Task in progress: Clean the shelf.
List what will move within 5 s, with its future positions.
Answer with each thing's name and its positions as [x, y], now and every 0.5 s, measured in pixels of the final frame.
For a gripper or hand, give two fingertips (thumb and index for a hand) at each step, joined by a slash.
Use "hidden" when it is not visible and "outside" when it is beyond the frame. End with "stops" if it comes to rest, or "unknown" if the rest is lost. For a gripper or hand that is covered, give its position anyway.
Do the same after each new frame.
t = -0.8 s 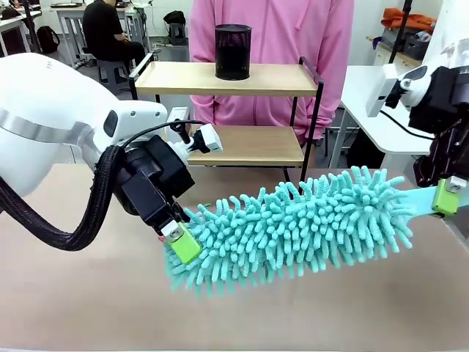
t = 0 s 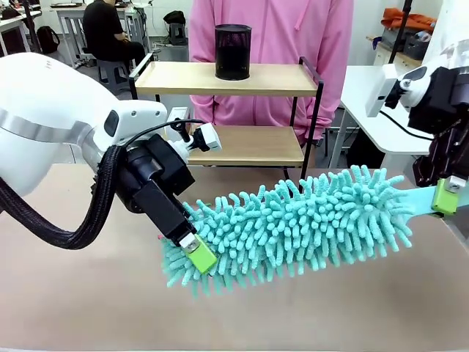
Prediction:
turquoise microfiber duster: [300, 227] [300, 228] [299, 230] [287, 239] [218, 166] [118, 114] [18, 62] [30, 87] [37, 101] stops
human hand: outside outside outside outside outside outside outside outside [89, 72]/[83, 89] [85, 71]/[76, 69] [86, 70]/[77, 68]
robot's left gripper: [211, 269]/[221, 272] [217, 274]/[219, 275] [216, 275]/[218, 276] [204, 277]/[207, 277] [121, 228]/[129, 229] outside [3, 99]/[5, 104] [42, 127]/[42, 132] [30, 119]/[31, 123] [32, 120]/[33, 124] [21, 107]/[28, 136]
robot's right gripper: [433, 215]/[439, 212] [433, 215]/[439, 212] [420, 213]/[460, 194] [402, 168]/[426, 142] [424, 148]/[443, 110] [408, 147]/[428, 110] stops

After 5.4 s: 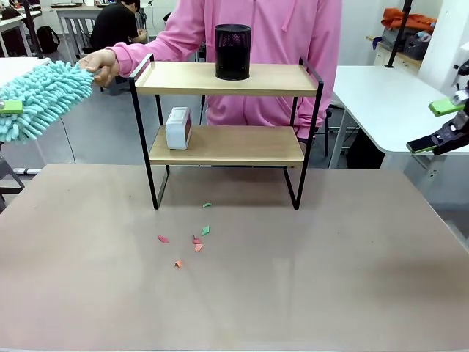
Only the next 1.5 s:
turquoise microfiber duster: [41, 99] [64, 40] [160, 32] [188, 33]
human hand: [89, 70]/[80, 67] [119, 56]/[111, 64] [182, 81]/[188, 88] [207, 90]/[215, 97]
robot's left gripper: [24, 109]/[30, 132] [30, 103]/[48, 138] [117, 129]/[127, 164] [114, 124]/[125, 160]
robot's right gripper: [410, 147]/[430, 110] [410, 147]/[430, 110] [333, 167]/[348, 130] [316, 164]/[330, 126]

